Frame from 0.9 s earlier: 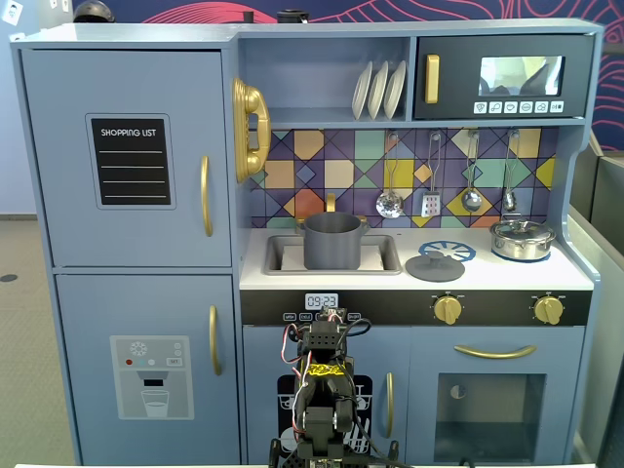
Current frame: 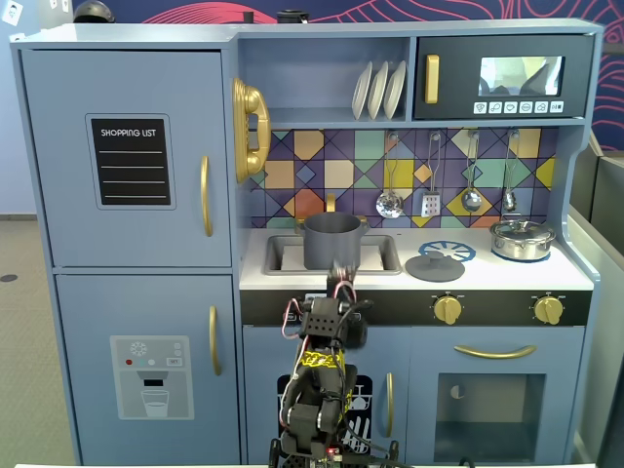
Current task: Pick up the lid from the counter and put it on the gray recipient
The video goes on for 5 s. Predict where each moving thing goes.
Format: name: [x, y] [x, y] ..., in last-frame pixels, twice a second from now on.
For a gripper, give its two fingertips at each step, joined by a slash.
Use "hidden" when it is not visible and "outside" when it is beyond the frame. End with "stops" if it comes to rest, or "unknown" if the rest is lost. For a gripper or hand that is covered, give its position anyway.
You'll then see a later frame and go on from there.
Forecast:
gray round lid: [435, 267] [435, 267] [435, 267] [435, 267] [435, 265] [434, 259] [434, 254] [413, 231] [362, 207] [333, 216] [332, 220]
black robot gripper: [339, 296]/[349, 296] [369, 283]/[383, 284] [399, 269]/[417, 271] [421, 259]/[443, 262] [427, 254]/[450, 258] [427, 250]/[446, 252] [427, 245]/[442, 246] [406, 223]/[419, 224] [355, 197]/[369, 198] [326, 205]/[339, 205] [326, 226]/[339, 226]

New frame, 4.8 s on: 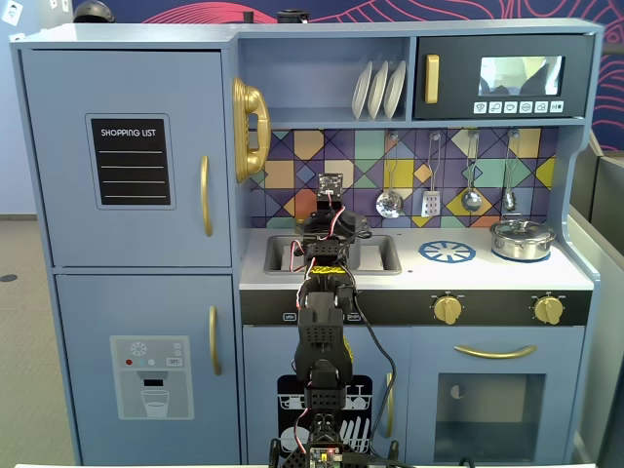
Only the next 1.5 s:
black robot gripper: [326, 211]/[339, 211] [325, 250]/[339, 250] [325, 290]/[339, 290] [325, 314]/[339, 314]

